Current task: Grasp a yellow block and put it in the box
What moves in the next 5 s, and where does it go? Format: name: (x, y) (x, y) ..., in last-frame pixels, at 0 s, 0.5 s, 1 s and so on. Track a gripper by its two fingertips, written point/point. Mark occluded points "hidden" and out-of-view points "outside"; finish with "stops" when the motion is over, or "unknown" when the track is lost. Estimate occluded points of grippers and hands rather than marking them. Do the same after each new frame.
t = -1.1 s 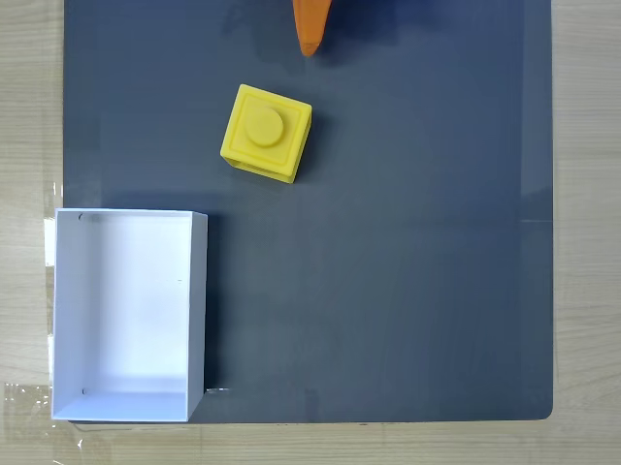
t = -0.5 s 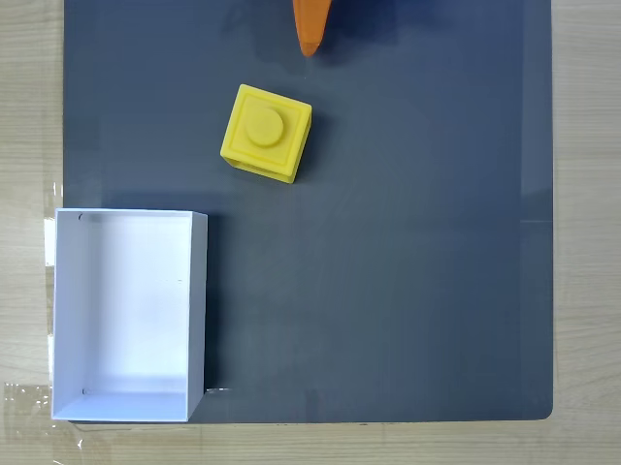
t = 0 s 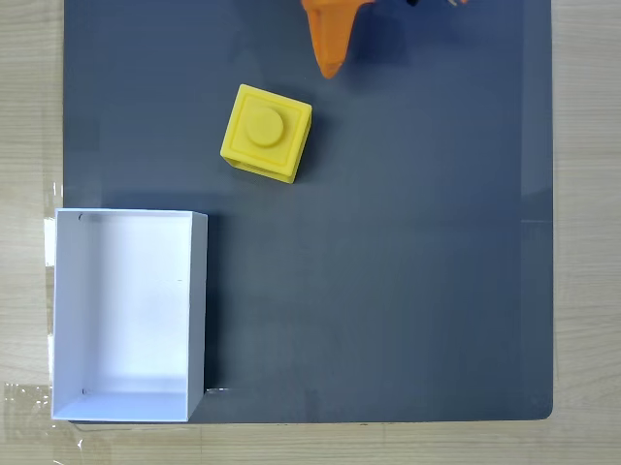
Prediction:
yellow block: (267, 134) (267, 134) (267, 134) (268, 133) (272, 133) (283, 127) (179, 234) (75, 342) (126, 327) (146, 320) (145, 319)
gripper: (332, 72)/(334, 75) (338, 92)/(341, 99) (258, 76)/(266, 166) (281, 78)/(293, 160) (285, 95)/(297, 167) (299, 103)/(309, 143) (248, 251)/(260, 299) (100, 313)/(96, 356) (135, 303)/(134, 350) (136, 289)/(141, 378) (268, 122)/(269, 130)

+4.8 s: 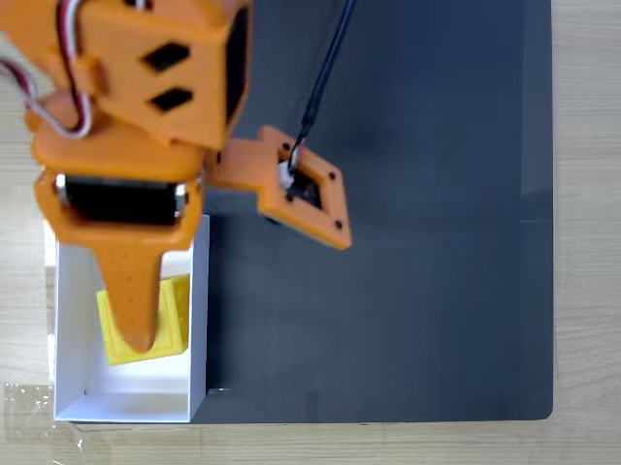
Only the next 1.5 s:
gripper: (172, 231)/(168, 298) (329, 26)/(329, 26) (325, 46)/(325, 46) (324, 46)/(324, 46)

